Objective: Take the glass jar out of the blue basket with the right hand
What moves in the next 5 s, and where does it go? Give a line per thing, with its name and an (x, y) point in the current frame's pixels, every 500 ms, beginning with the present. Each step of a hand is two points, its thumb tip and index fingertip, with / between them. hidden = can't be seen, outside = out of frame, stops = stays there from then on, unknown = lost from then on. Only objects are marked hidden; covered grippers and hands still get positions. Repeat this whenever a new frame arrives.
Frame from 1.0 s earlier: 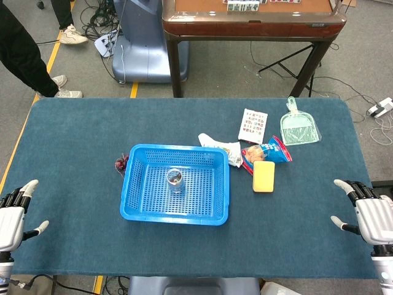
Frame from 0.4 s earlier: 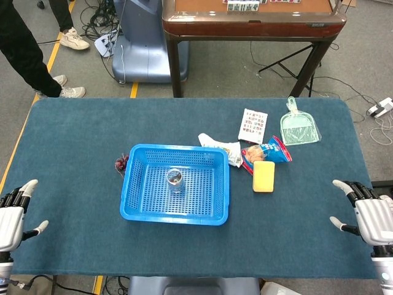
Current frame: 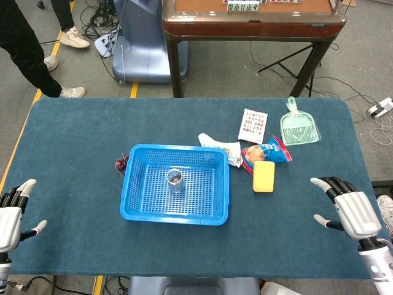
small clear glass jar: (175, 181) (175, 181) (175, 181) (175, 181) (175, 181) (175, 180) (180, 170) (230, 164) (258, 183) (252, 201) (250, 204)
left robot hand: (45, 222)/(35, 181) (42, 224)/(31, 182) (37, 225)/(25, 183) (33, 227)/(20, 185) (32, 227)/(18, 185) (31, 228)/(17, 187) (32, 227)/(19, 186) (38, 227)/(25, 185) (42, 227)/(31, 185) stops
right robot hand: (315, 216)/(311, 179) (265, 207)/(246, 175) (216, 199)/(185, 165) (193, 191)/(165, 160) (179, 190)/(157, 160) (173, 186)/(165, 172) (178, 177)/(169, 162) (229, 172)/(222, 154) (257, 190)/(249, 174) (258, 207)/(247, 180) (278, 200)/(269, 168)

